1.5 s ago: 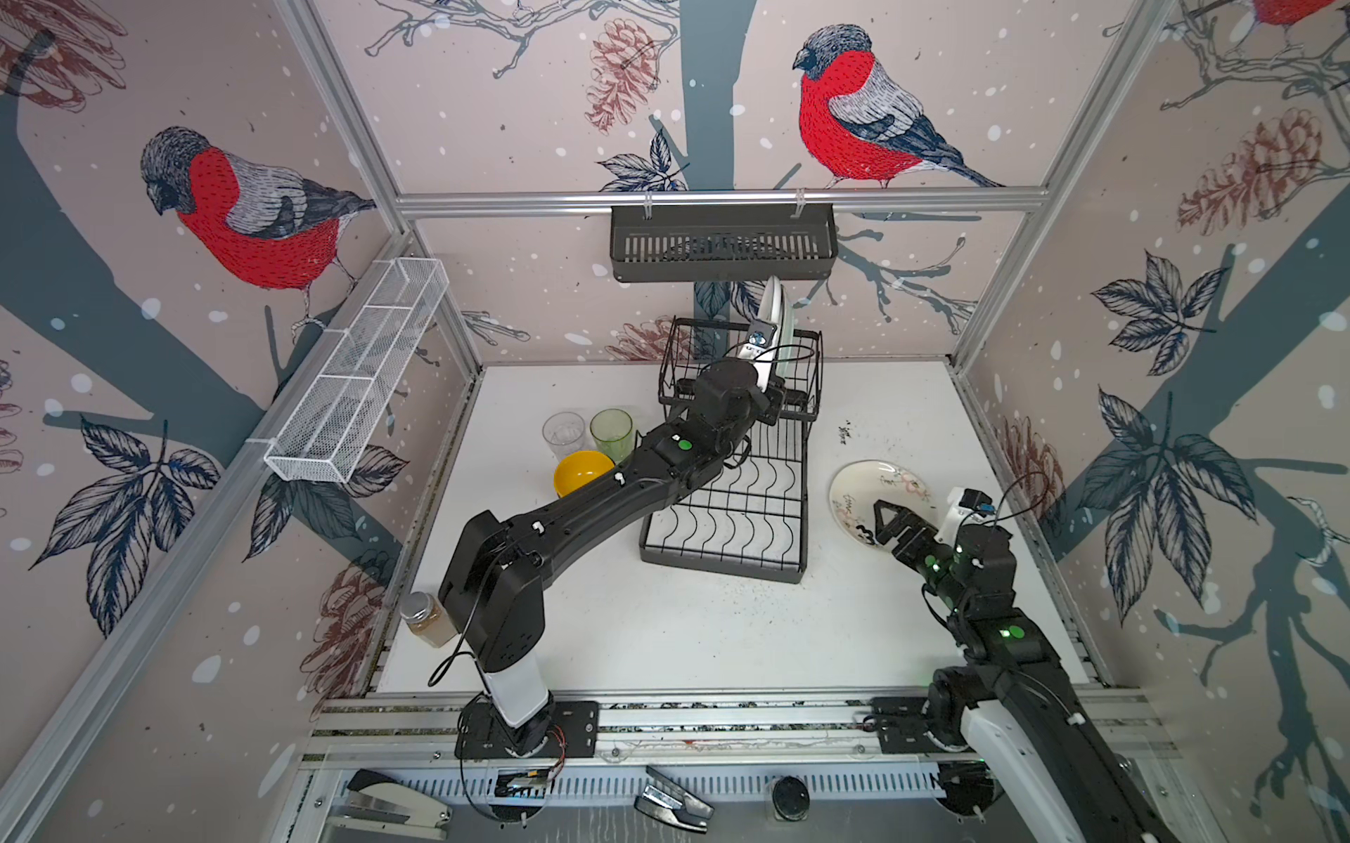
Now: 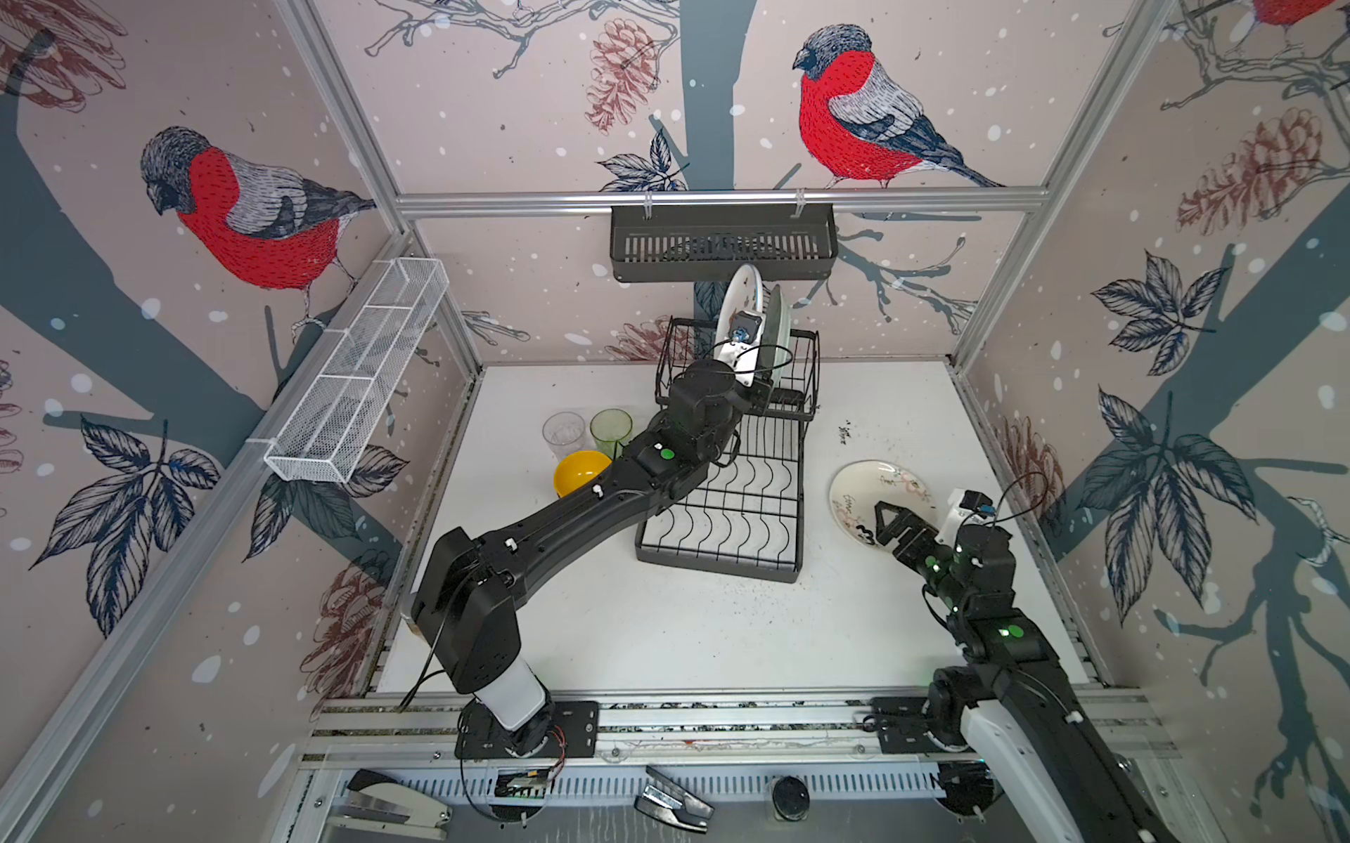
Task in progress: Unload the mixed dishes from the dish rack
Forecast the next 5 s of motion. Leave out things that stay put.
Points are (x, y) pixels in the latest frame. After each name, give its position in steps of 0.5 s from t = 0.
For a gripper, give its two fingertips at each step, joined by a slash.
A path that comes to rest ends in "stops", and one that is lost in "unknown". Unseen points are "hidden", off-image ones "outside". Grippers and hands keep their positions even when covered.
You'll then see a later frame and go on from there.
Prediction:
white watermelon-pattern plate: (740, 322) (736, 327) (731, 332) (735, 352) (742, 375) (715, 413) (724, 452) (733, 490) (760, 511) (795, 518) (813, 513)
robot's left gripper: (751, 341)/(758, 343) (744, 341)/(751, 343) (751, 356)/(758, 358) (751, 371)/(758, 374) (758, 412)/(765, 416) (728, 449)/(735, 453) (716, 482)/(723, 486) (731, 517)/(737, 522) (769, 536)/(773, 541) (815, 547)/(820, 553) (834, 546)/(837, 552)
robot's right gripper: (878, 505)/(915, 531) (877, 504)/(914, 530) (876, 501)/(912, 526) (876, 499)/(910, 523) (868, 502)/(901, 527) (865, 499)/(893, 525) (859, 501)/(882, 526) (855, 492)/(874, 517) (853, 483)/(870, 509) stops

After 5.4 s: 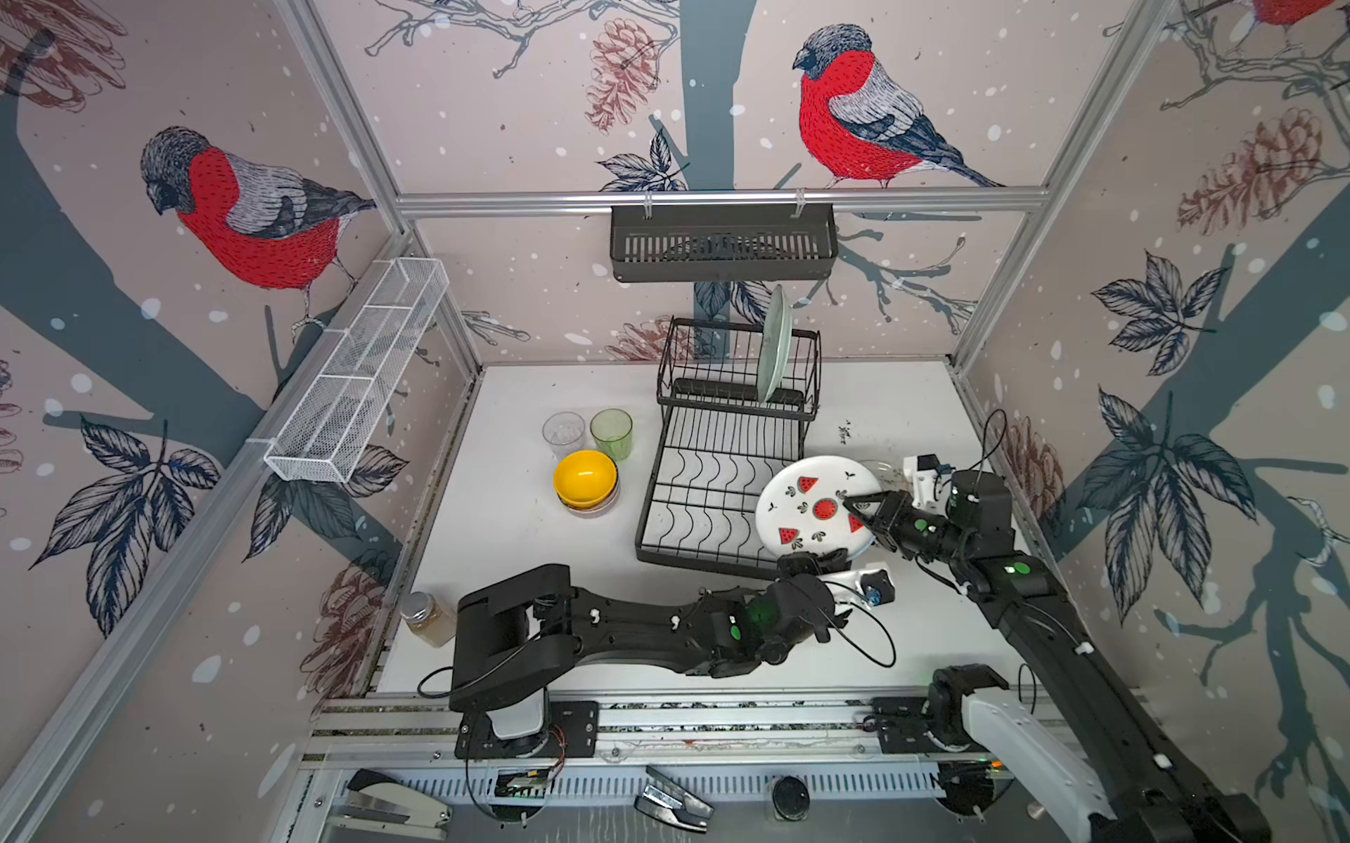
white watermelon-pattern plate: (818, 508) (823, 507) (840, 508) (866, 511) (891, 514) (894, 516) (890, 514) stops
robot's left gripper: (846, 551)/(849, 557) (850, 554)/(853, 560) (830, 511)/(863, 561) (803, 503)/(846, 550) (773, 508)/(818, 551) (753, 506)/(800, 546) (748, 503)/(796, 542) (749, 504)/(797, 544) (747, 504)/(796, 544) (748, 504)/(796, 544) (768, 496)/(821, 536)
robot's right gripper: (845, 501)/(851, 508) (851, 506)/(855, 511) (858, 506)/(861, 511) (886, 508)/(889, 514) (922, 520)/(925, 526) (918, 520)/(921, 527) (914, 518)/(925, 539) (902, 502)/(929, 537) (901, 503)/(935, 540) (903, 502)/(939, 539) (901, 481)/(934, 514)

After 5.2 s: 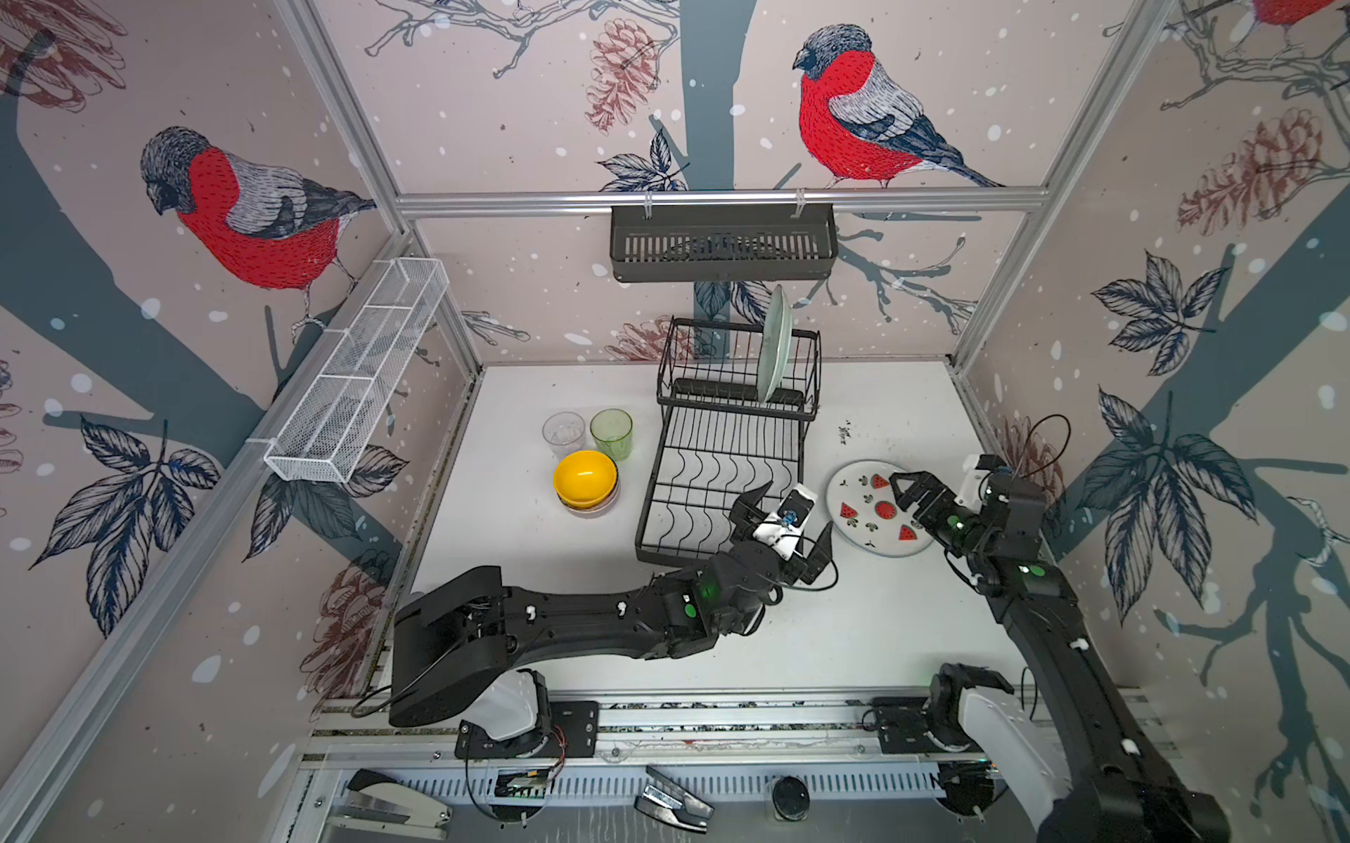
robot's left gripper: (773, 484)/(829, 522) (758, 408)/(821, 430) (746, 357)/(808, 372) (767, 349)/(801, 357) (768, 349)/(791, 354) (773, 349)/(787, 353) (785, 353)/(791, 354) (784, 354)/(791, 357) (782, 351)/(789, 354) (775, 342)/(783, 346) (774, 343)/(781, 347)

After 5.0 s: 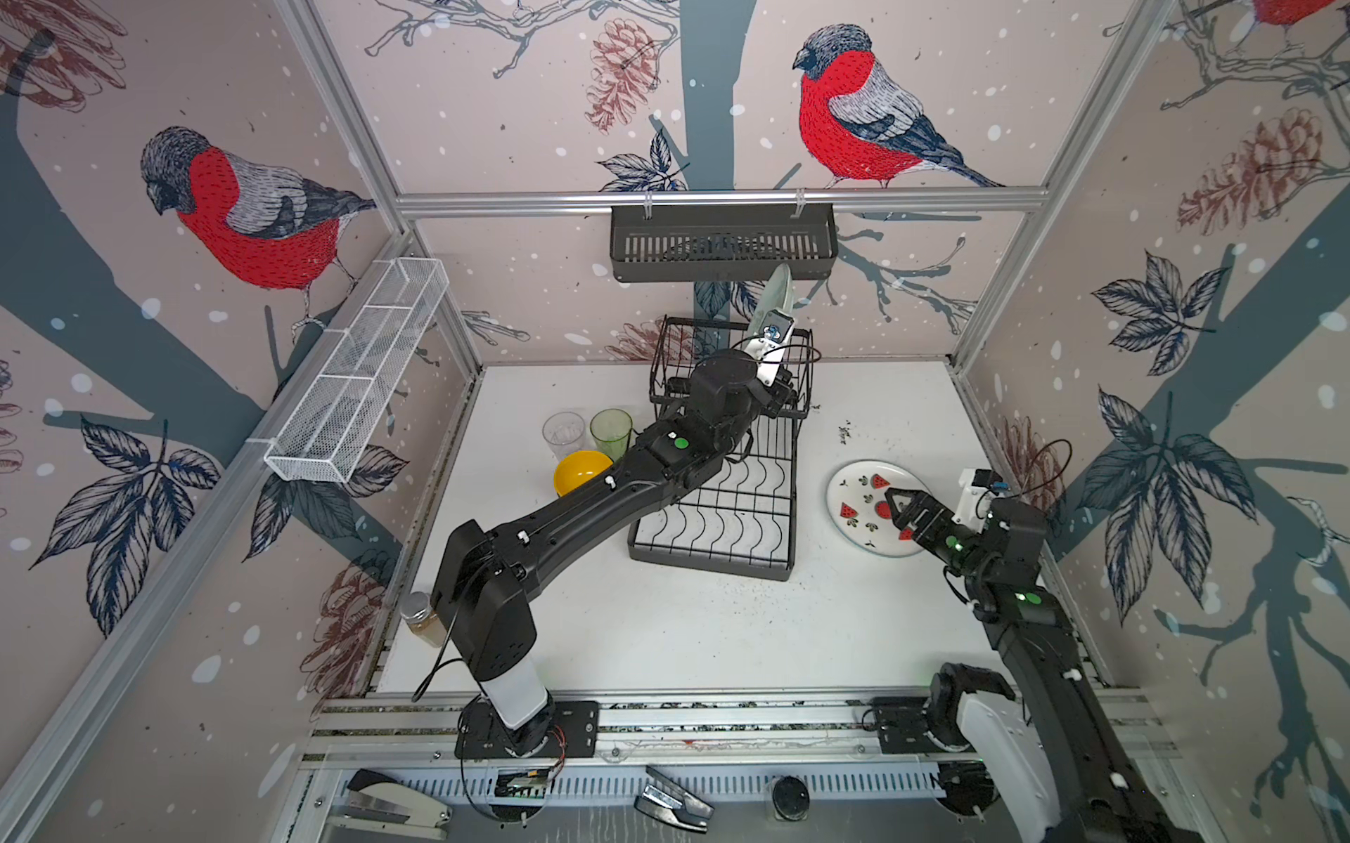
mint green flower plate: (770, 322) (793, 348) (773, 406) (753, 464) (723, 474) (723, 496) (738, 516) (753, 517) (758, 513) stops
robot's left gripper: (774, 343)/(781, 347) (799, 379)/(806, 384) (805, 451)/(813, 457) (761, 493)/(769, 498) (735, 503)/(742, 508) (735, 523)/(741, 528) (748, 543)/(753, 548) (763, 544)/(767, 550) (764, 537)/(769, 542) stops
robot's right gripper: (888, 492)/(922, 516) (893, 479)/(925, 505) (890, 473)/(919, 498) (877, 481)/(903, 504) (828, 490)/(857, 509) (801, 484)/(832, 501) (799, 479)/(827, 497) (793, 481)/(818, 497) (790, 485)/(811, 497) stops

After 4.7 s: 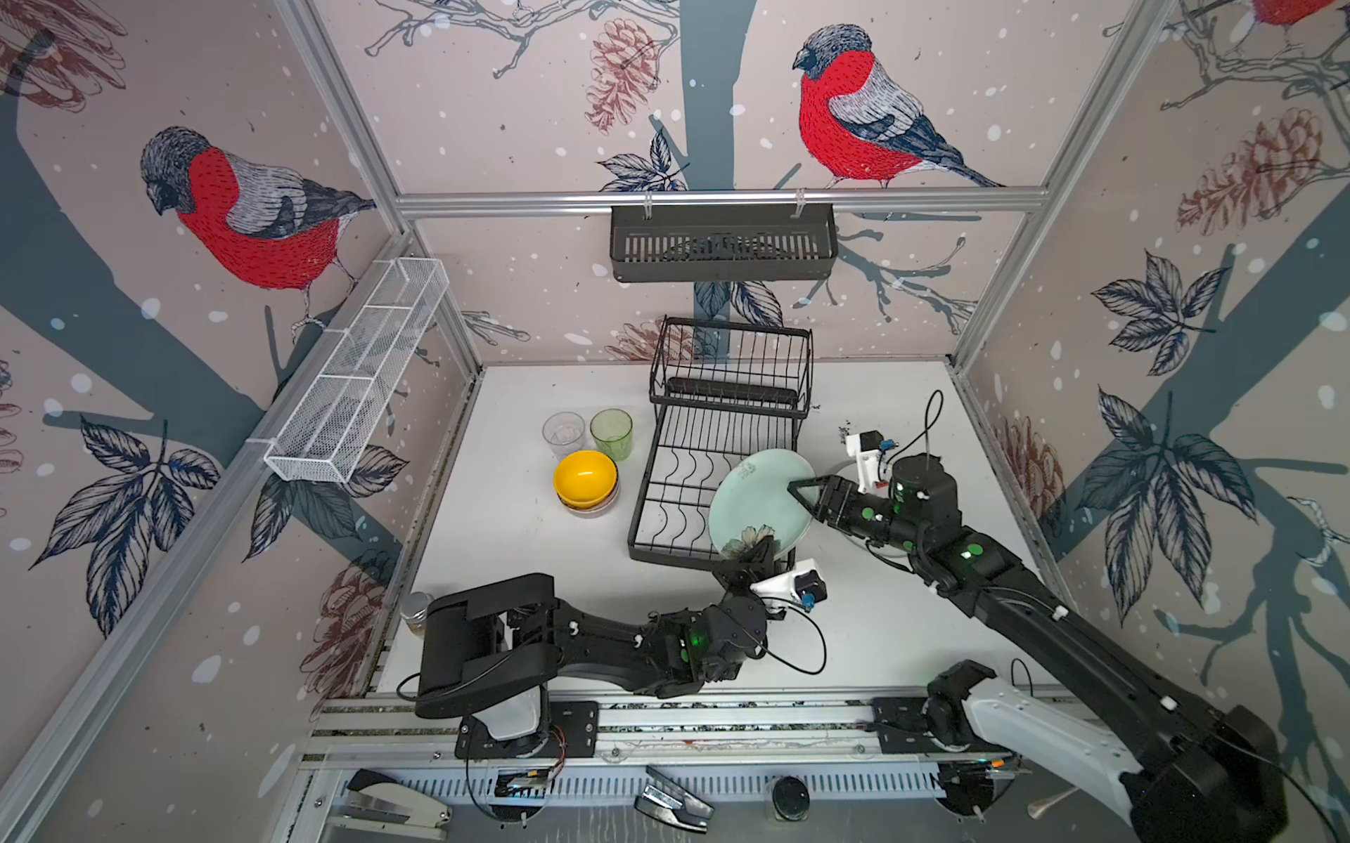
mint green flower plate: (764, 508) (764, 506) (774, 503) (785, 500) (800, 496) (839, 493) (880, 498) stops
robot's left gripper: (771, 537)/(775, 543) (773, 540)/(777, 545) (768, 527)/(784, 548) (754, 516)/(789, 553) (752, 515)/(788, 552) (751, 515)/(789, 550) (746, 513)/(786, 548) (725, 501)/(772, 535) (704, 489)/(756, 519) (697, 486)/(751, 517) (664, 471)/(720, 493)
robot's right gripper: (789, 486)/(805, 495) (798, 496)/(802, 499) (798, 497)/(802, 500) (808, 494)/(813, 497) (834, 492)/(839, 496) (874, 486)/(878, 491) (911, 505)/(914, 511) (908, 508)/(911, 515) (905, 506)/(912, 519) (904, 489)/(931, 532) (912, 489)/(952, 529)

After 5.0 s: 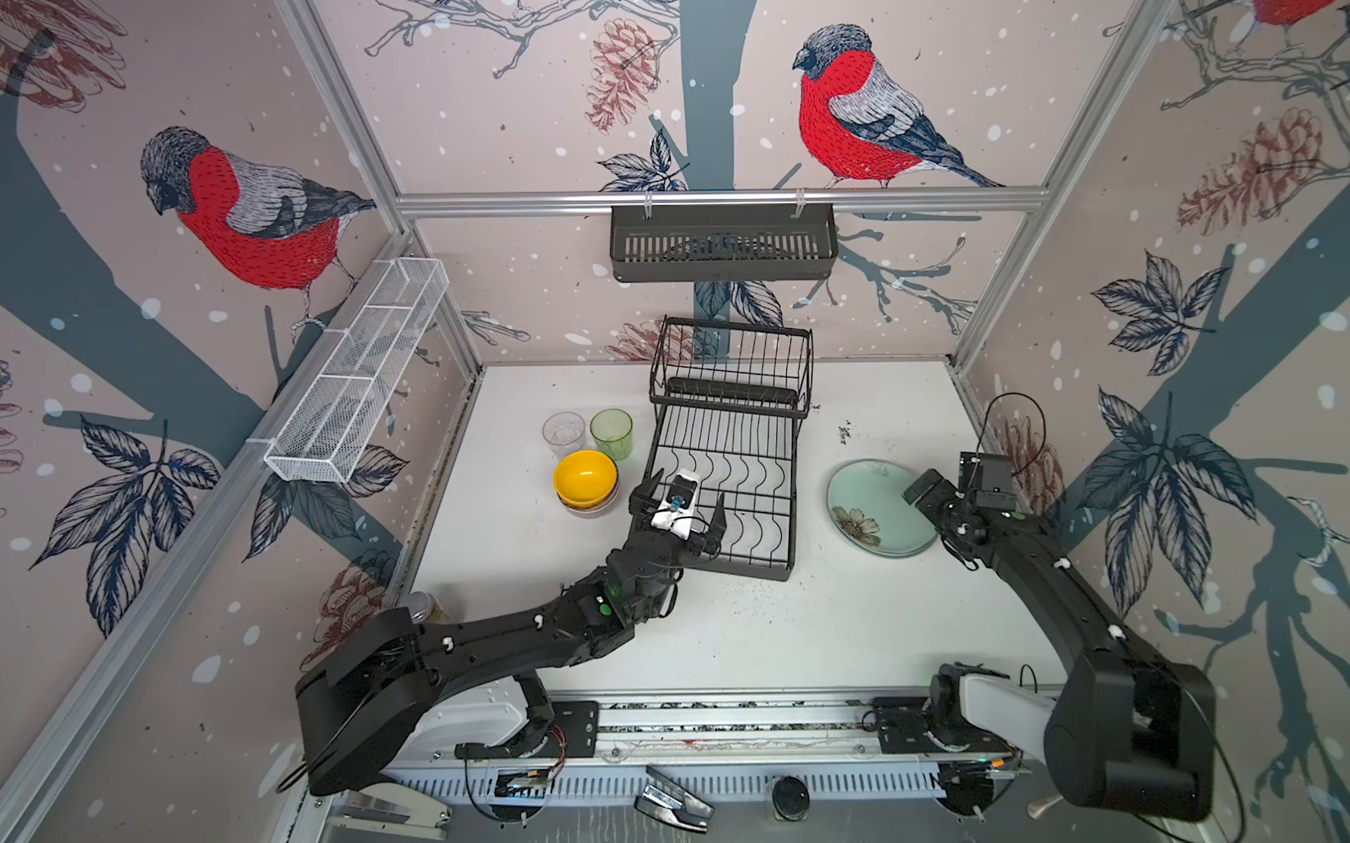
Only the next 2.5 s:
robot's left gripper: (664, 471)/(720, 493) (574, 447)/(632, 447) (514, 472)/(569, 462) stops
robot's right gripper: (912, 489)/(952, 529) (901, 466)/(944, 499) (909, 457)/(960, 483) (914, 465)/(971, 487) stops

